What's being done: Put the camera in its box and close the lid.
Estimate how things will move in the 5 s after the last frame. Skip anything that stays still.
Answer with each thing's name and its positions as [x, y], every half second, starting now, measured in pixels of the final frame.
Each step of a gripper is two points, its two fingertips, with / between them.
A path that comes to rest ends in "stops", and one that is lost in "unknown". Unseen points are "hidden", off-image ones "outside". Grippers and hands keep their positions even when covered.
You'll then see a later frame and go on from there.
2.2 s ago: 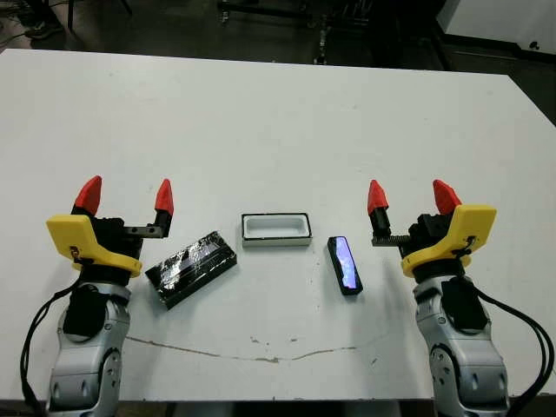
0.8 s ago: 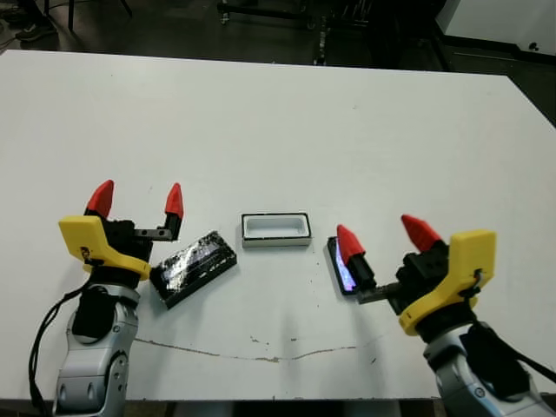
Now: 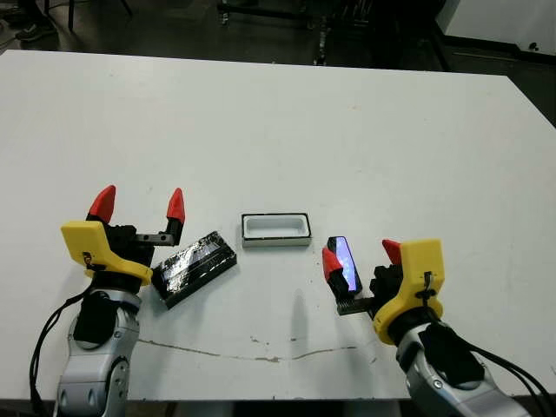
small black camera: [345, 265] [345, 265] [345, 265] [345, 265] [345, 265] [349, 264] [357, 260] [386, 147] [347, 125] [311, 159] [281, 198]
right gripper: [324, 248]/[383, 241] [322, 255]/[381, 247] [324, 260]/[379, 253] [325, 265]/[377, 259] [327, 270]/[375, 265] [337, 270]/[367, 266] [348, 266]/[371, 264] [374, 159]/[400, 151] [342, 139]/[359, 121] [313, 171]/[321, 150] [288, 209]/[288, 187]

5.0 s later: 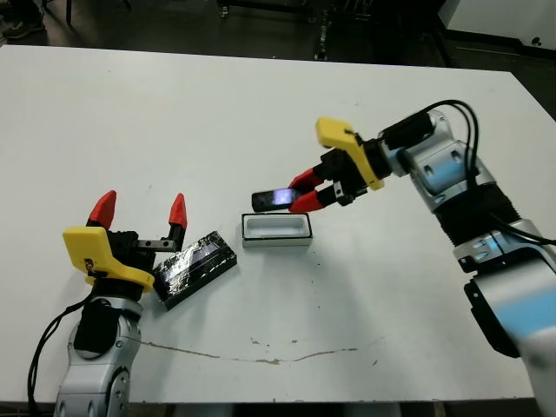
small black camera: [281, 198] [276, 215] [275, 220] [276, 222] stops
left gripper: [115, 190]/[182, 193] [115, 190]/[182, 193] [115, 190]/[182, 193] [115, 191]/[182, 193] [115, 191]/[182, 194] [116, 192]/[182, 195] [115, 192]/[182, 195] [109, 189]/[177, 193] [103, 179]/[173, 190] [112, 163]/[179, 191] [140, 164]/[193, 206]
right gripper: [288, 209]/[288, 187] [286, 225]/[283, 203] [284, 229]/[281, 208] [283, 234]/[280, 207] [282, 239]/[278, 207] [281, 243]/[276, 207] [296, 195]/[298, 146] [331, 173]/[348, 146] [359, 181]/[378, 176] [365, 209]/[370, 208] [365, 211]/[370, 209]

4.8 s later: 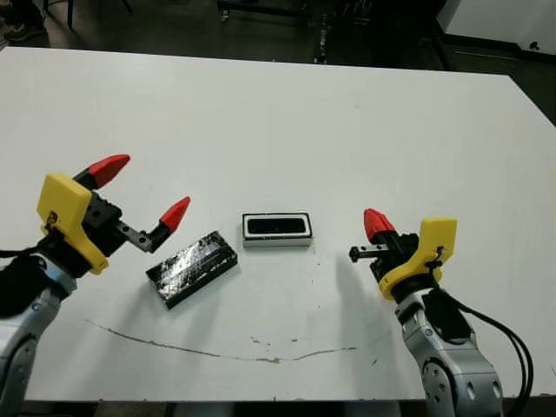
glossy black box lid: [191, 269] [191, 269] [191, 269] [191, 269] [191, 269] [191, 269] [191, 269] [191, 269] [193, 275] [198, 259] [205, 209]
left gripper: [129, 156]/[189, 197] [155, 176]/[199, 220] [173, 197]/[206, 245] [185, 217]/[213, 271] [184, 226]/[211, 279] [186, 236]/[211, 288] [185, 241]/[210, 292] [185, 248]/[210, 295] [185, 257]/[202, 300] [186, 244]/[198, 283] [190, 195]/[207, 232]
right gripper: [365, 210]/[370, 208] [364, 212]/[369, 210] [364, 213]/[369, 211] [364, 213]/[369, 212] [363, 214]/[368, 213] [362, 216]/[367, 214] [362, 217]/[367, 216] [362, 218]/[367, 217] [361, 219]/[366, 218] stops

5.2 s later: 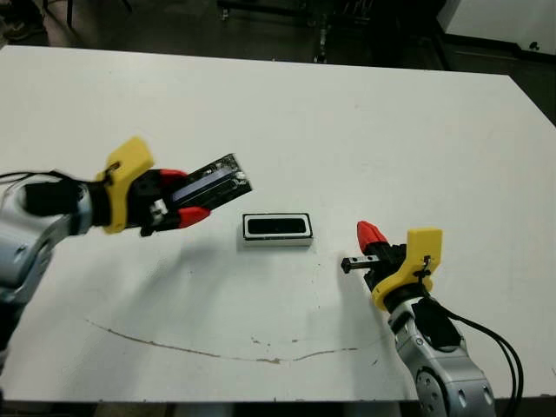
glossy black box lid: [208, 189] [223, 206] [227, 212] [231, 219] [236, 224] [242, 225] [246, 226] [262, 225] [275, 225] [282, 226] [284, 227]
left gripper: [191, 175]/[210, 212] [212, 191]/[224, 226] [218, 198]/[228, 231] [221, 204]/[228, 238] [226, 209]/[232, 244] [233, 210]/[239, 247] [237, 210]/[244, 248] [252, 209]/[258, 247] [266, 209]/[271, 247] [274, 209]/[278, 248] [276, 210]/[280, 249]

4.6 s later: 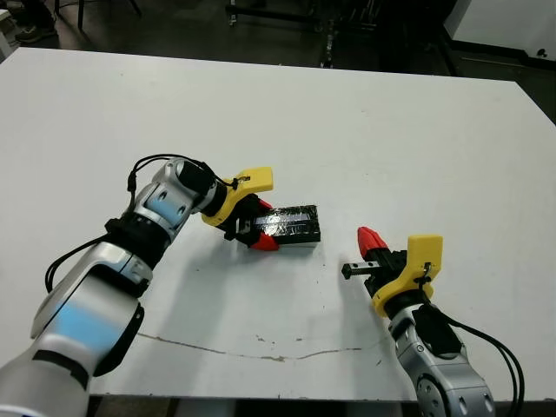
glossy black box lid: [282, 226] [284, 227] [285, 229] [285, 230] [283, 230] [282, 230] [277, 230] [271, 228] [273, 227] stops
left gripper: [275, 209]/[279, 248] [276, 210]/[280, 249] [279, 211]/[282, 250] [279, 213]/[283, 251] [282, 214]/[287, 250] [283, 207]/[288, 250] [277, 201]/[282, 249] [262, 190]/[271, 235] [250, 165]/[266, 200] [238, 140]/[262, 166] [250, 146]/[271, 161]

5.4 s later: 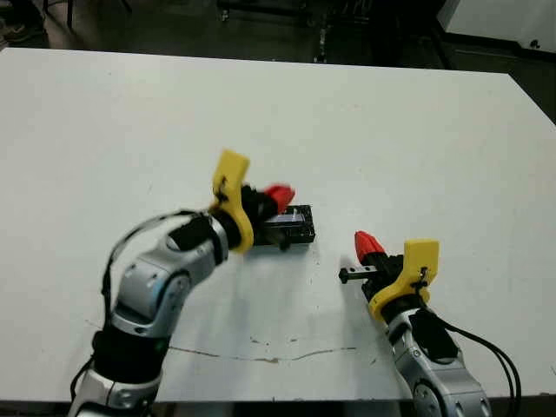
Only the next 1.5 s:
left gripper: [289, 187]/[295, 192] [284, 211]/[287, 214] [272, 213]/[275, 216] [256, 214]/[260, 218]

